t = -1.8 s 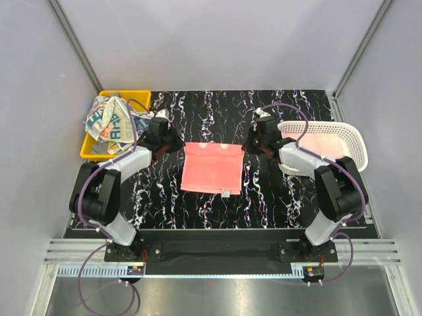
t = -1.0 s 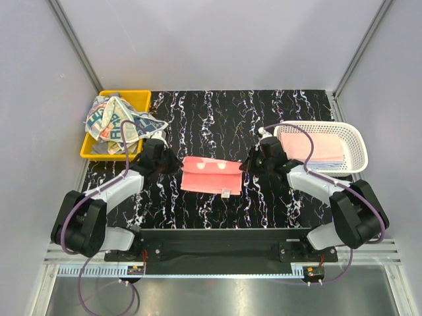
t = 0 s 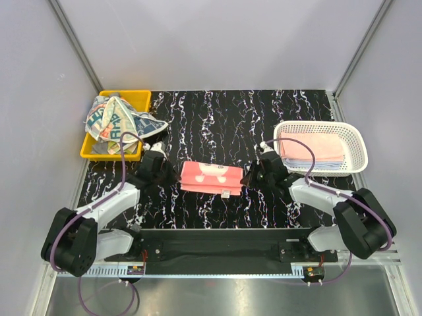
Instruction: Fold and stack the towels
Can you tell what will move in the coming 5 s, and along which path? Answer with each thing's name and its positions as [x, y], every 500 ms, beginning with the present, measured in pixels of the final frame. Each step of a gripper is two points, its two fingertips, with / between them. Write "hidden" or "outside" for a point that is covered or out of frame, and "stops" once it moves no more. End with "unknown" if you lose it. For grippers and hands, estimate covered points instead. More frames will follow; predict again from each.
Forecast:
pink bunny towel: [211, 178] [211, 178] [211, 178] [211, 180] [211, 180] [211, 180] [218, 177] [241, 167] [281, 148] [297, 142] [307, 142]
robot's left gripper: [179, 177]/[179, 177] [176, 178]/[179, 177] [190, 179]/[192, 178] [188, 182]/[190, 182] [203, 171]/[205, 171] [211, 185]/[214, 185] [208, 178]/[210, 178] [184, 166]/[188, 166] [173, 181]/[177, 181] stops
robot's right gripper: [242, 181]/[242, 181] [243, 182]/[247, 182] [231, 186]/[233, 186] [235, 191]/[238, 192] [239, 182]/[250, 184] [230, 178]/[240, 179] [237, 179]/[238, 179] [257, 157]/[258, 157] [301, 142]/[301, 142] [322, 135]/[323, 135] [327, 139]/[328, 139]

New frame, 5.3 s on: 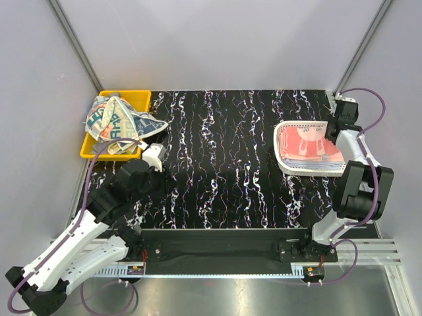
striped RABBIT lettered towel: [113, 120] [113, 120] [113, 120] [113, 120] [113, 120] [113, 119] [117, 122] [191, 157] [225, 181] [221, 187] [221, 188]
robot's left gripper: [173, 182]/[177, 183] [173, 182]/[178, 183] [168, 179]/[175, 180] [136, 132]/[144, 128] [133, 134]/[138, 130] [134, 134]/[134, 134] [156, 97]/[156, 97] [232, 185]/[232, 185] [221, 229]/[221, 229] [201, 234]/[205, 234] [184, 179]/[194, 175]
robot's right gripper: [334, 137]/[335, 137] [324, 137]/[345, 143] [313, 121]/[333, 132] [256, 144]/[275, 149] [247, 143]/[264, 148] [247, 143]/[264, 147] [247, 143]/[263, 148] [254, 142]/[272, 149] [249, 151]/[267, 157] [236, 144]/[252, 147] [237, 136]/[246, 136]

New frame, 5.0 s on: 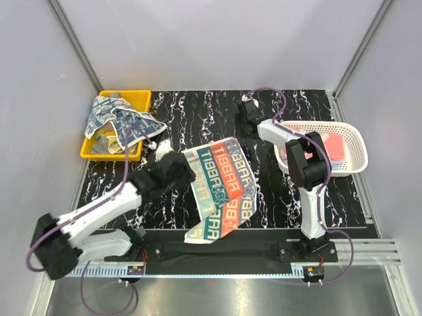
striped RABBIT lettered towel: [221, 188] [221, 188] [221, 188] [220, 187] [217, 184] [212, 180] [212, 173] [212, 150] [210, 134] stops
robot's left gripper: [184, 179]/[194, 175] [180, 160]/[189, 155] [182, 153]/[190, 149] [186, 149]/[186, 149] [185, 142]/[185, 142] [182, 125]/[182, 125] [178, 122]/[178, 122] [174, 97]/[174, 97] [167, 98]/[167, 98] [165, 90]/[165, 90] [181, 78]/[181, 78]
robot's right gripper: [237, 136]/[246, 136] [236, 139]/[246, 138] [234, 139]/[245, 139] [234, 138]/[242, 138] [239, 138]/[239, 138] [242, 129]/[242, 129] [250, 120]/[250, 120] [252, 94]/[252, 94] [261, 93]/[261, 93] [263, 84]/[263, 84] [248, 82]/[248, 82]

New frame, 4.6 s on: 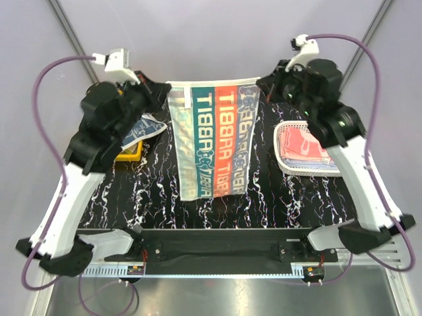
striped RABBIT lettered towel: [213, 137] [213, 133] [212, 129] [211, 142] [210, 155] [209, 165] [210, 151] [210, 157] [210, 166] [210, 168] [210, 169]
robot's left gripper: [168, 84]/[168, 84] [181, 79]/[181, 79] [182, 94]/[182, 94] [184, 103]/[184, 103] [169, 107]/[169, 107] [175, 100]/[175, 100] [179, 96]/[179, 96] [180, 120]/[180, 120] [179, 148]/[179, 148] [180, 157]/[180, 157] [179, 161]/[179, 161]
robot's right gripper: [259, 81]/[259, 81] [245, 81]/[245, 81] [241, 94]/[241, 94] [252, 92]/[252, 92] [275, 95]/[275, 95] [247, 102]/[247, 102] [239, 96]/[239, 96] [241, 119]/[241, 119] [242, 148]/[242, 148] [242, 160]/[242, 160] [243, 160]/[243, 160]

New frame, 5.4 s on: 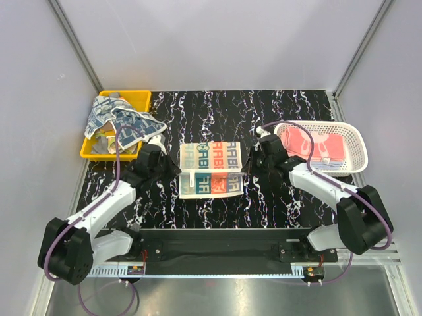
robot's left gripper: [179, 170]/[179, 170] [179, 180]/[179, 180] [179, 178]/[179, 178] [178, 182]/[178, 182] [179, 193]/[179, 193] [174, 192]/[180, 191] [179, 167]/[185, 165] [178, 151]/[182, 150] [173, 151]/[181, 149] [176, 146]/[184, 144] [176, 153]/[185, 151]
robot's right gripper: [243, 170]/[243, 170] [242, 177]/[242, 177] [243, 174]/[243, 174] [243, 182]/[243, 182] [242, 191]/[242, 191] [242, 187]/[247, 188] [238, 168]/[245, 169] [235, 148]/[243, 148] [241, 146]/[250, 147] [239, 145]/[248, 146] [233, 149]/[242, 149]

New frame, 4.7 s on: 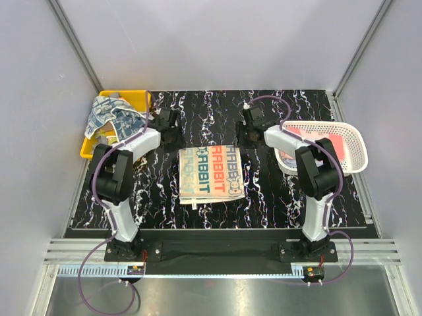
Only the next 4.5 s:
striped RABBIT lettered towel: [211, 174] [211, 174] [209, 171] [214, 158] [214, 152] [214, 161] [215, 166] [215, 171] stops
robot's left gripper: [176, 150]/[184, 148] [175, 153]/[183, 151] [180, 149]/[182, 148] [183, 138]/[183, 138] [184, 125]/[184, 125] [185, 150]/[185, 150] [184, 155]/[184, 155] [185, 161]/[185, 161] [183, 170]/[187, 170] [180, 169]/[186, 168]
robot's right gripper: [235, 147]/[244, 147] [234, 147]/[241, 147] [238, 147]/[238, 147] [240, 131]/[240, 131] [244, 131]/[244, 131] [244, 147]/[244, 147] [246, 155]/[246, 155] [246, 158]/[246, 158] [248, 165]/[248, 165] [248, 164]/[248, 164]

